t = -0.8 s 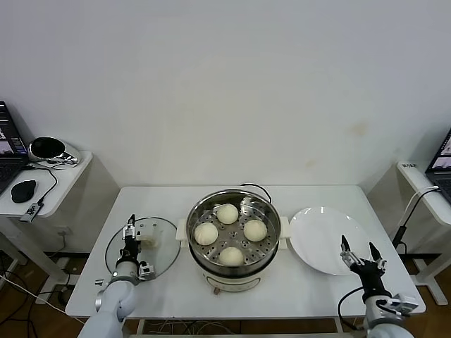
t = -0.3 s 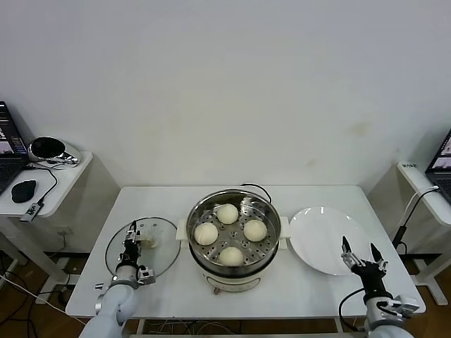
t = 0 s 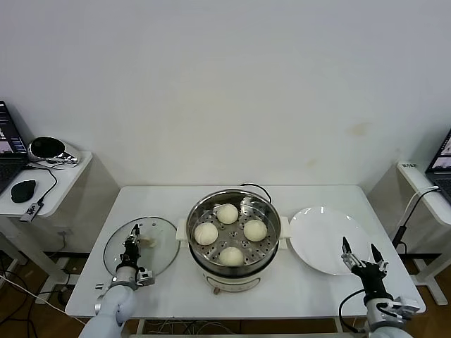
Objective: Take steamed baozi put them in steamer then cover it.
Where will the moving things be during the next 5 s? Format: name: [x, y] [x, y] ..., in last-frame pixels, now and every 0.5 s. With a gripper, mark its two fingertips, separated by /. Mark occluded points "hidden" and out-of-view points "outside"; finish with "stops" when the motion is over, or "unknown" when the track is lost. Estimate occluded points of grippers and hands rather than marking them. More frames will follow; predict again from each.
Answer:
glass lid with white handle: [142, 249] [135, 247] [117, 245] [158, 232] [199, 219] [232, 211] [234, 219] [234, 225] stops
robot's left gripper: [138, 222]/[141, 229] [134, 225]/[135, 227] [112, 222]/[113, 223] [116, 200]/[117, 202] [164, 185]/[165, 186] [227, 181]/[227, 183] [236, 189]/[236, 191] [232, 195]/[232, 197] [229, 199]/[229, 201] [231, 200]/[231, 202] [231, 195]/[232, 208]
robot's right gripper: [374, 247]/[349, 239] [373, 244]/[347, 237] [370, 238]/[344, 231] [370, 235]/[345, 228] [373, 237]/[347, 229] [373, 241]/[347, 233] [370, 241]/[345, 233] [367, 241]/[342, 234] [364, 241]/[339, 234] stops

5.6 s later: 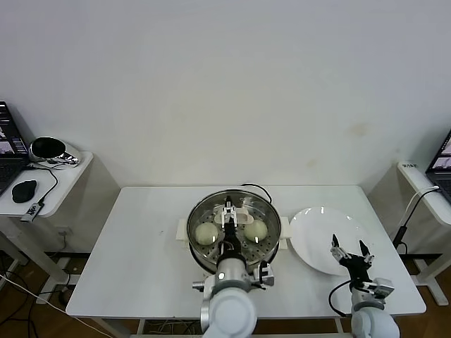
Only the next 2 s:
robot's left gripper: [231, 197]/[234, 219] [222, 198]/[228, 221] [156, 200]/[181, 217] [128, 246]/[160, 251] [127, 268]/[159, 270]
robot's right gripper: [362, 243]/[338, 236] [361, 243]/[336, 237] [354, 243]/[328, 240] [342, 255]/[315, 255] [339, 264]/[312, 265]

